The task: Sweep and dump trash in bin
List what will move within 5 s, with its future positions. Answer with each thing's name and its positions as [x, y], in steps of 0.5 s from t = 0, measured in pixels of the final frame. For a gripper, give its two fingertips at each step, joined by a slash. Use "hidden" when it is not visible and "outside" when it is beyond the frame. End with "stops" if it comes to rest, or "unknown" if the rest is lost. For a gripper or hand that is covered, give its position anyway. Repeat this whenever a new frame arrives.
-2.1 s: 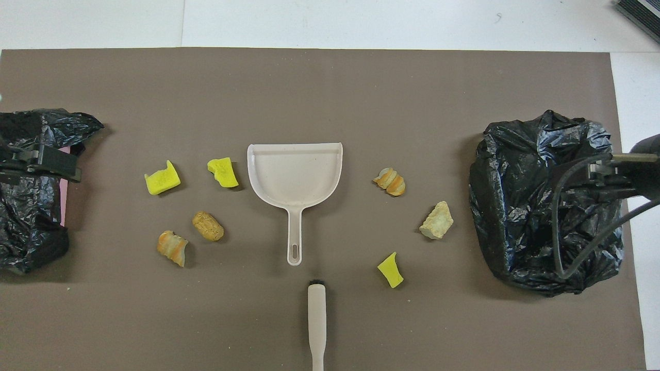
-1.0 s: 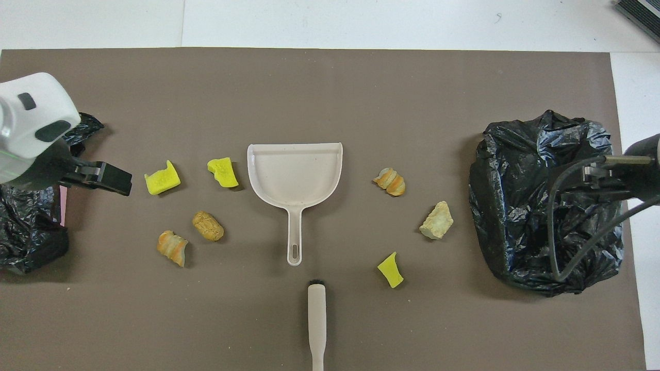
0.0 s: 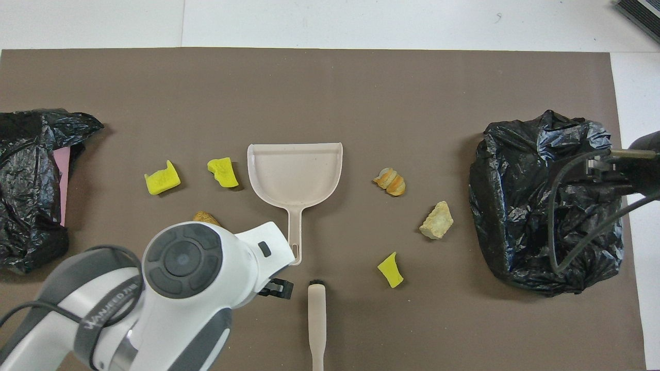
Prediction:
beige dustpan: [295, 185] [295, 185] [295, 185] [295, 185] [295, 185] [295, 185] [295, 185] [296, 183] [301, 166] [313, 166] [323, 179]
beige hand brush: [317, 338] [317, 338] [317, 338] [317, 338] [317, 338] hidden hidden [237, 311] [190, 284] [153, 276] [152, 276]
robot's left gripper: [275, 286]/[229, 274] [332, 340]/[290, 334] [341, 369]/[302, 361] [342, 370]/[304, 363] outside/[308, 367] [325, 370]/[314, 369] [298, 359]/[287, 361] [256, 335]/[245, 340] [211, 298]/[200, 304] [148, 292]/[137, 298] [166, 294]/[155, 300]
robot's right gripper: [616, 188]/[555, 181] [549, 169]/[493, 167] [433, 169]/[385, 167] [358, 191]/[316, 189] [313, 211]/[273, 211] [313, 214]/[275, 214] [311, 222]/[281, 221] [300, 225]/[288, 224] [314, 208]/[300, 209] [352, 202]/[341, 210] [379, 186]/[374, 199]

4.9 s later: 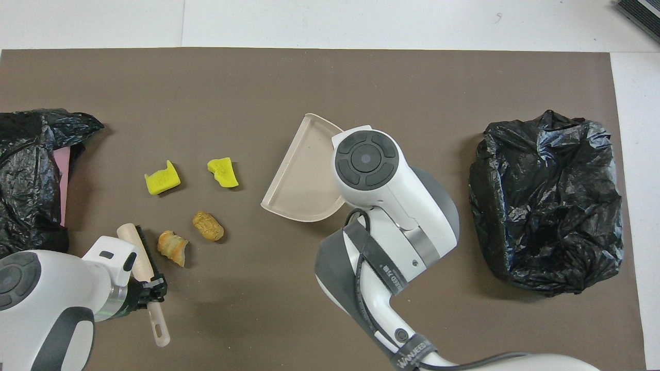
beige dustpan: [321, 179] [328, 176] [315, 192] [309, 199] [306, 203] [304, 206] stops
beige hand brush: [142, 280] [182, 264] [200, 243] [152, 217] [119, 198] [109, 175] [131, 187] [177, 212] [240, 223] [271, 231] [243, 240]
yellow sponge piece: [162, 179] [162, 179] [162, 179] [141, 166] [143, 162] [144, 162] [159, 171] [203, 195] [262, 202] [298, 209] [303, 210]
yellow sponge piece: [223, 172] [223, 172] [223, 172] [223, 172] [223, 172] [223, 172] [223, 172] [229, 172] [266, 173] [301, 186] [307, 189]
brown bread nugget: [208, 226] [209, 225] [233, 212] [234, 211] [234, 211] [234, 211] [234, 211] [240, 213] [277, 226] [303, 236] [307, 237]
striped croissant piece: [172, 247] [194, 238] [214, 221] [214, 221] [214, 221] [214, 221] [214, 221] [220, 222] [257, 232] [258, 244] [257, 246]
robot's left gripper: [158, 296]/[147, 302] [199, 279]/[189, 285] [215, 256]/[205, 261] [163, 234]/[152, 238] [130, 219]/[118, 221] [108, 190]/[97, 190] [135, 207]/[124, 206] [176, 233]/[165, 232] [244, 241]/[234, 241] [282, 256]/[273, 255] [252, 258]/[241, 260]
robot's right gripper: [372, 192]/[366, 204] [385, 174]/[384, 188] [361, 182]/[362, 194] [354, 188]/[354, 200] [352, 191]/[352, 203] [350, 195]/[351, 208] [352, 198]/[352, 210] stops

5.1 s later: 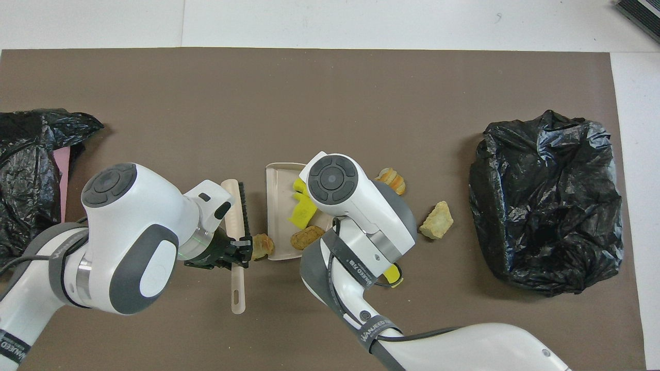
beige dustpan: [307, 210] [308, 210] [308, 210] [309, 210] [318, 201] [357, 180] [425, 171] [497, 175] [555, 181] [573, 194] [589, 203]
beige hand brush: [236, 242] [231, 269] [254, 274] [264, 271] [250, 277] [263, 297] [280, 303] stops
yellow sponge piece: [303, 210] [303, 211] [303, 210] [302, 209] [312, 200] [353, 179] [421, 170] [493, 172] [551, 179] [557, 191] [516, 210]
yellow sponge piece: [307, 189] [307, 189] [307, 187] [306, 185] [317, 176] [359, 152] [427, 141] [498, 142] [557, 150] [565, 159] [561, 168]
brown bread nugget: [307, 237] [307, 237] [313, 230] [323, 220] [333, 211] [374, 190] [445, 181] [520, 184] [579, 192] [591, 196] [540, 216]
striped croissant piece: [257, 246] [258, 246] [277, 243] [302, 239] [311, 231] [350, 213] [418, 207] [492, 211] [547, 217] [560, 227] [525, 246]
robot's left gripper: [245, 262]/[234, 264] [231, 290]/[220, 295] [271, 296]/[261, 298] [276, 290]/[266, 290] [253, 293]/[241, 295] [274, 321]/[262, 323] [291, 323]/[280, 324] [304, 311]/[267, 318] [280, 243]/[241, 258] [209, 190]/[168, 201] [130, 168]/[83, 169]
robot's right gripper: [354, 199]/[354, 212] [355, 198]/[355, 211] [355, 198]/[355, 211] [355, 198]/[356, 211] [358, 194]/[359, 207] [411, 171]/[411, 185] [498, 157]/[498, 172] [568, 160]/[570, 175] [636, 171]/[638, 186] [646, 165]/[651, 181] outside

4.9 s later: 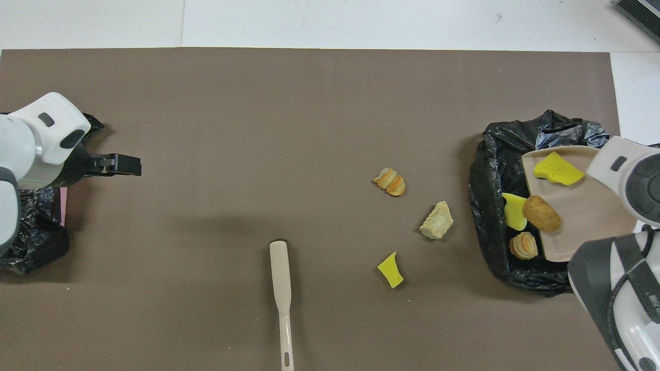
beige dustpan: [588, 204] [599, 197] [608, 193] [616, 182] [563, 156] [458, 128] [367, 117] [308, 142] [283, 157] [280, 163] [279, 165]
yellow sponge piece: [559, 169] [576, 163] [543, 183] [540, 187] hidden hidden [543, 189] stops
brown bread nugget: [541, 213] [526, 235] [526, 235] [527, 234] [527, 234] hidden [527, 234] stops
striped croissant piece: [524, 245] [532, 256] stops
robot's left gripper: [139, 169]/[93, 171] [90, 168]/[38, 169] [63, 173]/[7, 174] [66, 171]/[8, 171] [71, 158]/[14, 157] [76, 157]/[20, 154] [78, 158]/[23, 155] [81, 160]/[26, 157] [82, 162]/[27, 159] [84, 163]/[29, 159] [109, 162]/[57, 156]
robot's right gripper: outside outside outside outside [653, 143]/[652, 161] [519, 152]/[510, 166] [395, 160]/[381, 165] [312, 186]/[299, 187] [285, 198]/[273, 198] [286, 202]/[272, 202] [292, 200]/[259, 200]

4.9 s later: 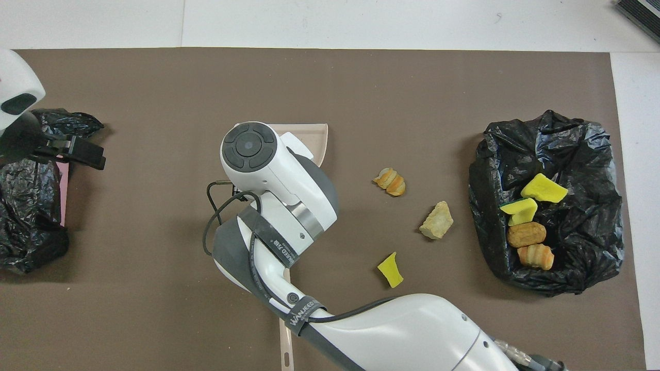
beige dustpan: [279, 165] [279, 165] [279, 165] [279, 165] [279, 165] [276, 151] [239, 131] [216, 145] [204, 173] [241, 227] [257, 241]
beige hand brush: [282, 303] [282, 303] [282, 303] [282, 303] [282, 303] [282, 302] [333, 304] [396, 309] [399, 316] [360, 272] [363, 237]
small yellow sponge scrap: [391, 270] [391, 270] [391, 270] [391, 270] [391, 270] [391, 270] [391, 270] [391, 270] [391, 270] [358, 229] [350, 213]
robot's left gripper: [98, 163]/[45, 158] [153, 161]/[108, 152] [228, 171]/[188, 161] [286, 196]/[247, 190] [287, 208]/[259, 205] [276, 199]/[263, 198] [219, 174]/[207, 169] [165, 182]/[158, 172] [141, 194]/[138, 182] [179, 232]/[180, 218] [199, 247]/[199, 233]
robot's right gripper: [288, 199]/[262, 199] [292, 251]/[249, 252] [298, 311]/[256, 316] [305, 330]/[268, 336] [300, 335]/[278, 339] [293, 337]/[282, 338] [329, 346]/[317, 346] [399, 349]/[388, 345] [389, 352]/[379, 346] [349, 304]/[339, 299] [353, 272]/[342, 269]

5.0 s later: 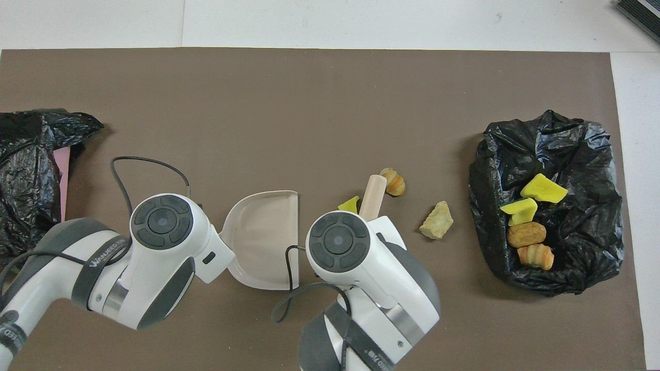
beige dustpan: [258, 241] [259, 233] [261, 230] [263, 228] [264, 227] stops
beige hand brush: [363, 236] [428, 228] [449, 247] [457, 253] [444, 232] [429, 216] [396, 223] [347, 249] [331, 246] [367, 200] [377, 190]
striped croissant piece: [390, 181] [390, 181] [390, 181] [390, 181] [390, 181] [380, 176] [362, 173] [345, 174] stops
pale bread chunk: [437, 221] hidden hidden [435, 218] [423, 207] [407, 195] [374, 201] [321, 226] [310, 232] stops
small yellow sponge scrap: [350, 212] [350, 212] [350, 212] [350, 212] [350, 212] [350, 212] [334, 219] [285, 240] [270, 245] stops
robot's left gripper: [199, 247]/[199, 233] [201, 248]/[200, 234] [205, 247]/[203, 234] [207, 246]/[205, 234] stops
robot's right gripper: [355, 272]/[344, 268] [426, 263]/[413, 260] [458, 291]/[446, 289] [467, 290]/[454, 290] [455, 265]/[443, 265] [442, 244]/[431, 244] [404, 252]/[393, 254] [362, 286]/[351, 289] [342, 286]/[331, 290] [385, 231]/[374, 235] [399, 207]/[389, 211]

